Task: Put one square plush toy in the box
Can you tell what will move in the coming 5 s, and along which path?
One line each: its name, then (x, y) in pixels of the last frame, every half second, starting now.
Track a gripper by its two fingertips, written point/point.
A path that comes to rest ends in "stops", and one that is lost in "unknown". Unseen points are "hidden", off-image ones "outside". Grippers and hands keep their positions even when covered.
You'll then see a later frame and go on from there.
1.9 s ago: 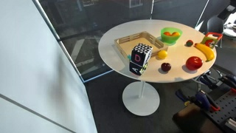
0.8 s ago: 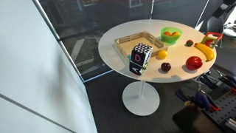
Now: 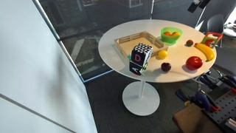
gripper: (201, 9)/(191, 13) (183, 15)/(173, 17) (169, 23)/(159, 27) (163, 26)/(153, 32) (160, 32)/(151, 39) (157, 36)/(148, 43) (157, 37)/(148, 44) (156, 39)/(147, 46) (151, 42)/(142, 50) (148, 44)/(140, 52) (148, 44)/(140, 52)

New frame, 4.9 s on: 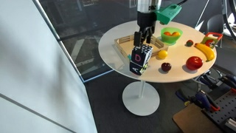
plush cube with pink letter D: (142, 54) (142, 55) (141, 54) (141, 48) (143, 44) (144, 45) (132, 42) stops
gripper: (148, 43)/(140, 52) (148, 46)/(140, 54) (145, 49)/(140, 54) (145, 44)/(142, 46) (147, 37)/(144, 39) (151, 33)/(142, 38) (152, 33)/(141, 38) (155, 37)/(144, 43) (161, 35)/(150, 42) (168, 31)/(156, 38) (178, 28)/(164, 35)

